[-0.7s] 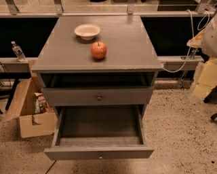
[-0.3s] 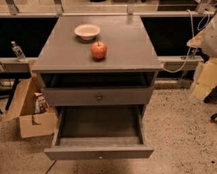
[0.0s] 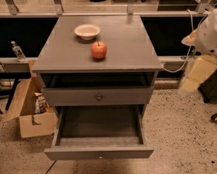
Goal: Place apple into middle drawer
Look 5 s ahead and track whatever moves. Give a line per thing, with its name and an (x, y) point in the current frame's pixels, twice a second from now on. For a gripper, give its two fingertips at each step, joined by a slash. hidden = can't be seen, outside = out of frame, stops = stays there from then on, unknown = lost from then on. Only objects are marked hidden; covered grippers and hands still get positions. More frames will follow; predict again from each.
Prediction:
red apple: (99, 50) (99, 50) (99, 50) (99, 50) (99, 50) (98, 50) (98, 50) (97, 50) (96, 51) (98, 54) (105, 59)
robot gripper: (182, 94)/(181, 84) (160, 80)/(161, 72) (146, 73)/(148, 65) (135, 69)/(137, 62) (119, 66)/(123, 59) (107, 63)/(110, 56) (99, 62)/(103, 53) (92, 61)/(96, 51) (91, 61)/(94, 50) (94, 62)/(96, 51) (103, 68)/(103, 54)

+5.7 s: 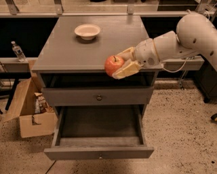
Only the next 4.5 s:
red apple: (115, 66) (119, 84) (124, 102) (117, 118) (110, 124) (107, 125) (105, 125) (103, 125) (105, 126) (105, 136)
robot gripper: (114, 76)/(111, 59) (117, 94)/(116, 78) (121, 111)/(120, 97) (113, 127)/(114, 112) (105, 133)/(107, 119) (103, 132)/(105, 120) (100, 132)/(102, 121) (99, 132)/(101, 121) (101, 132)/(103, 122) (107, 137)/(112, 130)

